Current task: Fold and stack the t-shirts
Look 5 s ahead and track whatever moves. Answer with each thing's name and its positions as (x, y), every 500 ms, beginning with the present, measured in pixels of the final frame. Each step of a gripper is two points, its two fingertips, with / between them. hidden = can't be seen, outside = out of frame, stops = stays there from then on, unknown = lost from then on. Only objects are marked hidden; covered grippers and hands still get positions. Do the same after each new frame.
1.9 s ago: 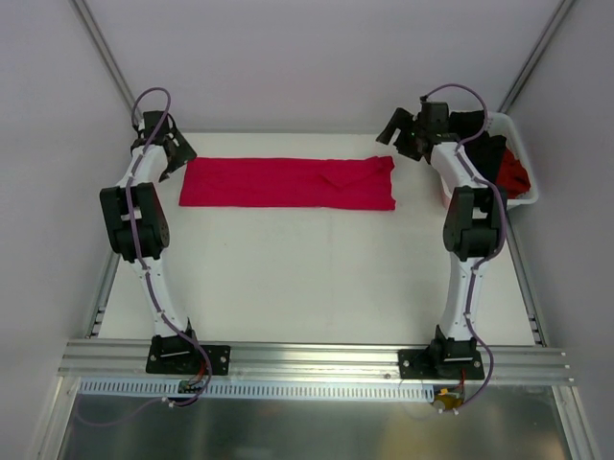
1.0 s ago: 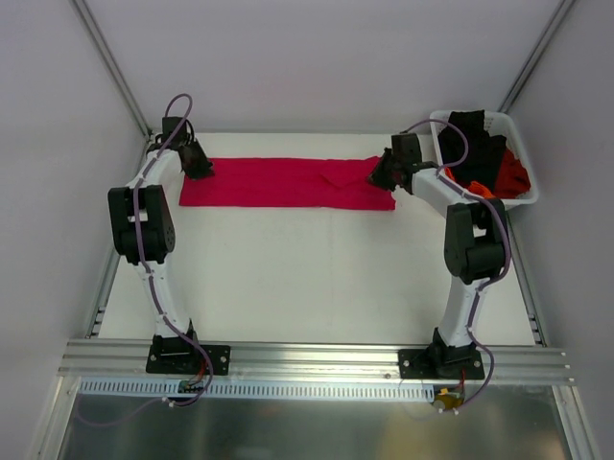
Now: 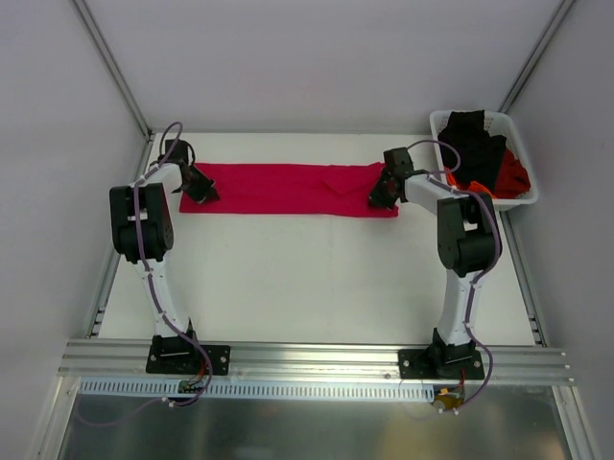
crimson t-shirt: (290, 190) (292, 220) (294, 250) stops
robot's left gripper: (217, 200)/(217, 199) (214, 232)/(215, 231) (212, 260)/(213, 260) (199, 227)/(218, 217) (198, 234)/(221, 222) stops
robot's right gripper: (371, 204)/(371, 204) (378, 234)/(378, 234) (384, 265)/(384, 265) (357, 228)/(373, 242) (345, 241)/(358, 256) (343, 244)/(354, 258) (346, 251)/(347, 253) (342, 233)/(342, 233) (335, 223)/(335, 223) (320, 207)/(339, 206) (352, 220)/(374, 225)

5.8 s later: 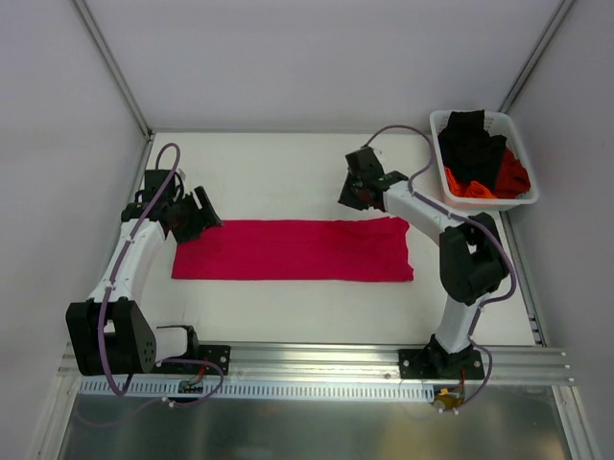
robot's left gripper: (201, 235)/(222, 224) (202, 234)/(222, 223) (204, 236)/(224, 225) (201, 222)/(230, 214) (199, 194)/(228, 206) (224, 205)/(243, 228) (231, 224)/(246, 245) (236, 236)/(251, 257) (233, 230)/(249, 250) (228, 210)/(248, 233) (228, 218)/(247, 242)
robot's right gripper: (342, 201)/(347, 203) (333, 225)/(335, 225) (328, 242)/(329, 242) (332, 199)/(364, 206) (375, 223)/(395, 251) (371, 229)/(382, 259) (364, 239)/(374, 268) (365, 241)/(375, 270) (365, 231)/(376, 260) (367, 206)/(381, 235) (371, 214)/(386, 243)

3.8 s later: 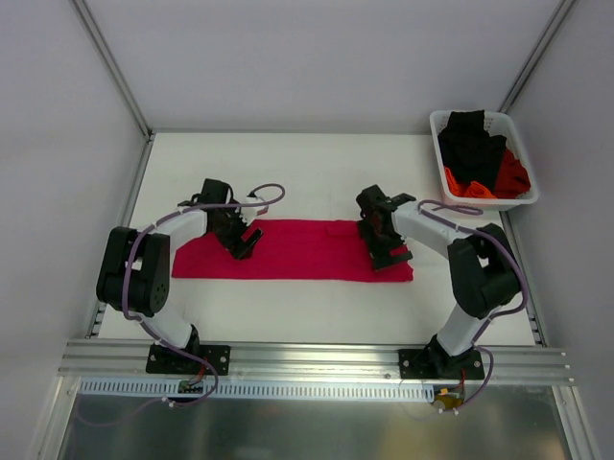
crimson t-shirt: (295, 250) (295, 250) (295, 250) (295, 250) (295, 250) (295, 250) (295, 250) (295, 249) (300, 247) (306, 246) (307, 248)
robot's left gripper: (235, 234)/(250, 254) (227, 210)/(247, 233) (228, 218)/(247, 242) (230, 219)/(248, 243) (230, 232)/(247, 254) (230, 238)/(248, 258) (230, 240)/(250, 257) (241, 257)/(267, 269) (271, 273)/(299, 277) (297, 276)/(326, 273) (287, 262)/(318, 261)
robot's right gripper: (364, 238)/(375, 267) (365, 221)/(378, 250) (372, 213)/(387, 243) (370, 216)/(385, 245) (366, 221)/(381, 249) (365, 234)/(381, 261) (364, 234)/(380, 259) (362, 215)/(382, 236) (336, 177)/(361, 189) (316, 169)/(342, 177) (321, 163)/(349, 168)

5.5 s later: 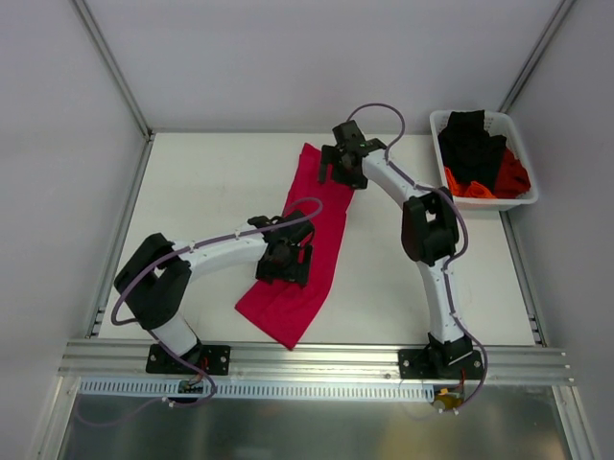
robot's left gripper: (273, 283)/(302, 287) (286, 305)/(315, 301) (309, 298)/(336, 291) (312, 287)/(342, 281) (285, 266)/(313, 268) (294, 290)/(318, 292) (304, 304)/(327, 304) (305, 316)/(330, 315) (308, 302)/(336, 302) (243, 223)/(270, 210) (250, 264)/(271, 251)
robot's right gripper: (322, 184)/(350, 189) (314, 180)/(341, 184) (312, 173)/(337, 177) (310, 164)/(337, 165) (339, 124)/(371, 127) (308, 191)/(337, 191) (315, 167)/(343, 169) (310, 181)/(337, 183) (304, 174)/(331, 177) (371, 133)/(401, 140) (363, 256)/(386, 267)

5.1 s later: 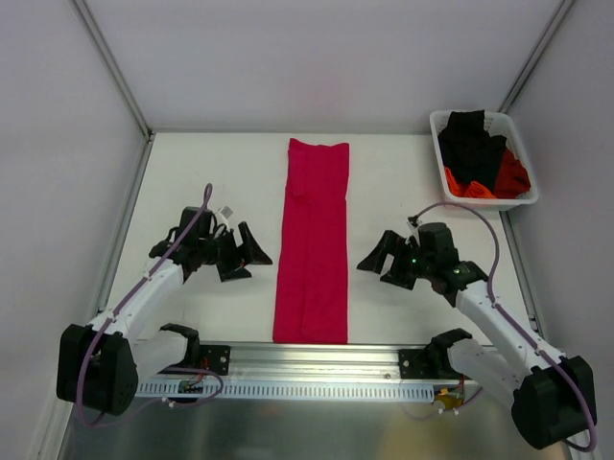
crimson t-shirt: (314, 245) (314, 245) (314, 245) (314, 245) (314, 245) (314, 238) (314, 223) (315, 212) (314, 208) stops
robot's left gripper: (251, 273)/(271, 261) (263, 315)/(283, 306) (263, 326)/(282, 316) (272, 330)/(290, 321) (275, 333)/(288, 326) (277, 332)/(278, 332) (282, 297)/(283, 296) (284, 246)/(285, 246) (287, 218)/(288, 218) (285, 218)/(286, 218) (285, 212)/(286, 211)
robot's right gripper: (358, 266)/(380, 278) (343, 306)/(364, 315) (340, 322)/(355, 328) (337, 335)/(349, 340) (338, 339)/(344, 341) (346, 341)/(346, 341) (344, 311)/(344, 311) (343, 252)/(344, 252) (338, 225)/(338, 225) (338, 220)/(338, 220) (339, 215)/(339, 215)

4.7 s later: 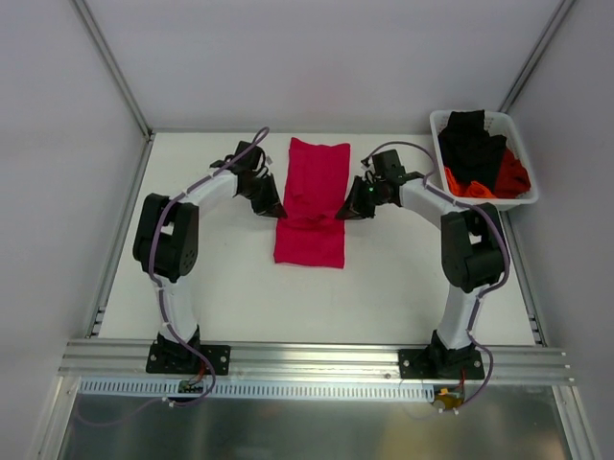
robot's left gripper: (286, 216)/(287, 216) (286, 207)/(287, 206) (287, 209)/(289, 209) (281, 177)/(291, 172) (280, 194)/(282, 193) (289, 202)/(289, 201) (289, 195)/(290, 194) (265, 177)/(286, 171) (258, 260)/(279, 251) (269, 253)/(283, 246) (278, 252)/(281, 250)
robot's right gripper: (337, 218)/(337, 218) (342, 213)/(342, 213) (339, 206)/(339, 206) (334, 173)/(344, 178) (344, 198)/(344, 198) (337, 200)/(337, 200) (337, 189)/(337, 189) (344, 185)/(369, 187) (336, 262)/(357, 268) (333, 254)/(344, 259) (337, 258)/(339, 259)

